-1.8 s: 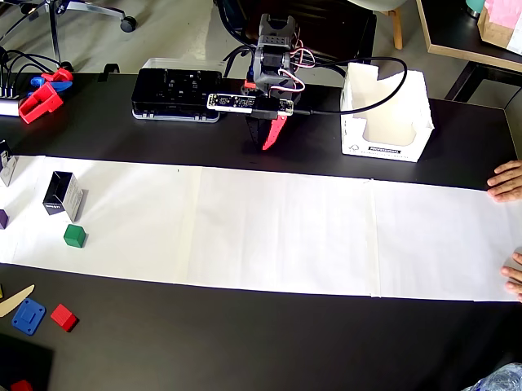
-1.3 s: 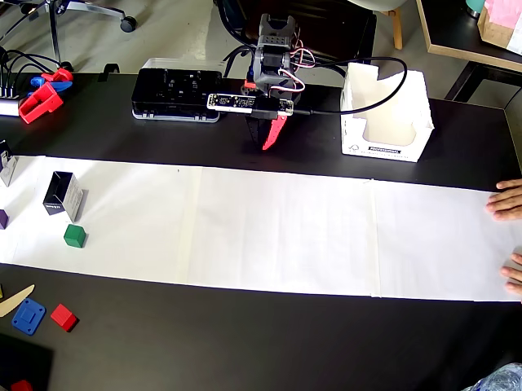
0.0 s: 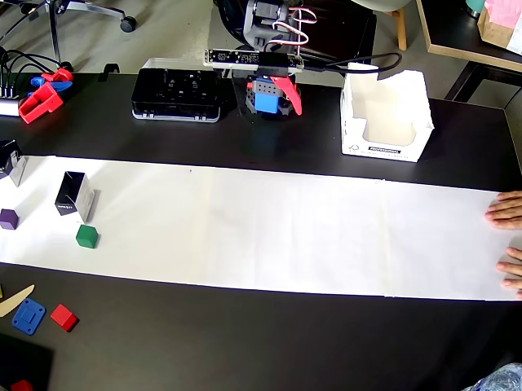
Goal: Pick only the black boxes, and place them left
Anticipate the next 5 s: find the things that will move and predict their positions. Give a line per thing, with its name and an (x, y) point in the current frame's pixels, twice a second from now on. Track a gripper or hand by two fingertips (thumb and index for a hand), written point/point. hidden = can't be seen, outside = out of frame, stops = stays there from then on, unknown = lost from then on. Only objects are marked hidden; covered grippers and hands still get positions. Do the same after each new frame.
black and white box: (74, 197) (92, 198) (112, 199) (129, 201) (144, 203) (159, 205) (210, 174) (333, 132) (392, 68) (394, 81) (395, 93)
black and white box: (8, 163) (22, 164) (39, 164) (53, 165) (65, 166) (79, 167) (91, 169) (108, 170) (124, 172) (139, 173) (153, 175)
black and white box: hidden hidden hidden hidden (0, 218) (2, 218) (7, 219) (20, 221) (34, 223) (48, 225) (63, 227)
green cube: (87, 236) (105, 238) (126, 239) (143, 241) (159, 244) (175, 244) (189, 246) (208, 248) (228, 250) (244, 251) (260, 253)
purple cube: (8, 219) (24, 220) (42, 221) (57, 224) (70, 226) (84, 227) (98, 229) (115, 231) (133, 232) (148, 234) (163, 235)
yellow cube: hidden hidden hidden (0, 178) (2, 178) (12, 179) (24, 181) (38, 182) (53, 183) (66, 185) (79, 186)
hand on the left: (520, 236)/(492, 224) (520, 238)/(505, 225) (520, 233)/(516, 221) (520, 226)/(517, 212) (520, 233)/(505, 221) (520, 231)/(515, 219) (520, 230)/(495, 216) (520, 234)/(498, 222) (520, 227)/(503, 215) (520, 229)/(495, 215) (520, 232)/(487, 216)
hand on the right: (520, 242)/(506, 250) (520, 252)/(513, 263) outside (520, 248)/(514, 259) outside (520, 237)/(508, 245) (520, 239)/(518, 246) (520, 230)/(515, 238) (520, 238)/(498, 248) stops
gripper: (247, 120)/(299, 125) (206, 120)/(267, 131) (169, 129)/(230, 144) (152, 152)/(213, 166) (129, 185)/(188, 202) (154, 218)/(205, 228) (217, 186)/(235, 188) (330, 150)/(349, 152) (394, 86)/(412, 82) (397, 89)/(415, 88) (390, 88)/(434, 82)

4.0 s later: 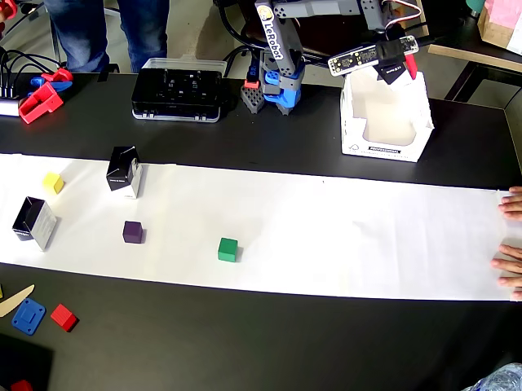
black and white box: (392, 68) (394, 81) (395, 93) (396, 106) stops
black and white box: (124, 172) (139, 173) (153, 175) (168, 176) (183, 178) (198, 179) (222, 175) (286, 144) (342, 117) (364, 105) (386, 94)
black and white box: (34, 223) (48, 225) (63, 227) (77, 229) (91, 230) (105, 232) (120, 233) (138, 235) (156, 237) (177, 240) (198, 242)
green cube: (228, 250) (244, 251) (260, 253) (277, 254) (293, 256) (309, 257) (325, 259) (342, 260) (360, 262) (380, 263) (400, 265)
purple cube: (133, 232) (148, 234) (163, 235) (179, 237) (194, 238) (210, 240) (226, 242) (244, 244) (262, 246) (283, 247) (304, 249)
yellow cube: (53, 183) (66, 185) (79, 186) (92, 187) (106, 189) (120, 190) (134, 191) (149, 193) (165, 194) (185, 196) (205, 197)
hand on the left: (520, 227)/(503, 215) (520, 229)/(495, 215) (520, 232)/(487, 216) (519, 234)/(480, 216) (516, 233)/(479, 217) (512, 231)/(478, 218) (511, 232)/(477, 219) (514, 238)/(477, 221) (517, 243)/(478, 222) (519, 241)/(482, 222) (520, 238)/(485, 221)
hand on the right: (520, 238)/(498, 248) (520, 236)/(500, 247) (520, 235)/(501, 245) (520, 234)/(502, 244) (517, 232)/(500, 244) (513, 230)/(498, 243) (511, 228)/(496, 243) outside outside outside (520, 227)/(498, 237)
gripper: (394, 86)/(412, 82) (397, 89)/(415, 88) (390, 88)/(434, 82) (326, 112)/(379, 102) (231, 139)/(287, 145) (193, 163)/(246, 172) (197, 188)/(244, 192) (260, 163)/(278, 165) (339, 117)/(358, 116) (379, 82)/(397, 77) (388, 90)/(405, 88)

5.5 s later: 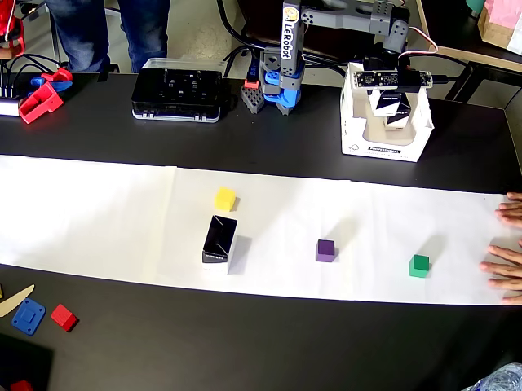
black and white box: (385, 94) (372, 108) (371, 112) (370, 112) (369, 112) (369, 112) (369, 112) (369, 112) (369, 112) hidden (369, 112)
black and white box: (220, 244) (240, 245) (262, 246) (280, 248) (299, 249) (312, 250) (326, 251) (343, 252) (345, 237) (360, 178) (387, 120)
green cube: (419, 266) (436, 266) (454, 266) (469, 268) (484, 269) (496, 309) (509, 349) (509, 349) (509, 349) hidden (467, 230)
purple cube: (325, 251) (344, 252) (365, 253) (381, 254) (398, 255) (410, 255) (422, 256) (436, 256) (449, 256) (462, 256) (472, 257)
yellow cube: (225, 199) (243, 201) (263, 201) (281, 203) (298, 204) (311, 206) (325, 208) hidden hidden (369, 205) (381, 205)
hand on the left: (520, 243)/(500, 219) (511, 235)/(471, 214) (520, 235)/(487, 217) (519, 236)/(481, 216) (517, 237)/(475, 215) (519, 237)/(484, 219) (520, 236)/(493, 222) (520, 224)/(495, 217) (511, 230)/(472, 213) (517, 235)/(475, 215) (519, 233)/(487, 215)
hand on the right: (519, 242)/(489, 248) (515, 233)/(505, 247) (520, 227)/(498, 236) (520, 238)/(508, 249) (520, 248)/(519, 262) outside outside (520, 228)/(497, 237) (519, 316)/(509, 305) (520, 257)/(510, 267) (477, 226)/(459, 208)
gripper: (370, 98)/(386, 99) (367, 96)/(411, 95) (366, 100)/(411, 87) (345, 119)/(399, 106) (297, 136)/(363, 140) (298, 174)/(364, 183) (308, 212)/(372, 222) (319, 244)/(380, 251) (332, 239)/(351, 241) (345, 176)/(365, 178) (378, 118)/(397, 115)

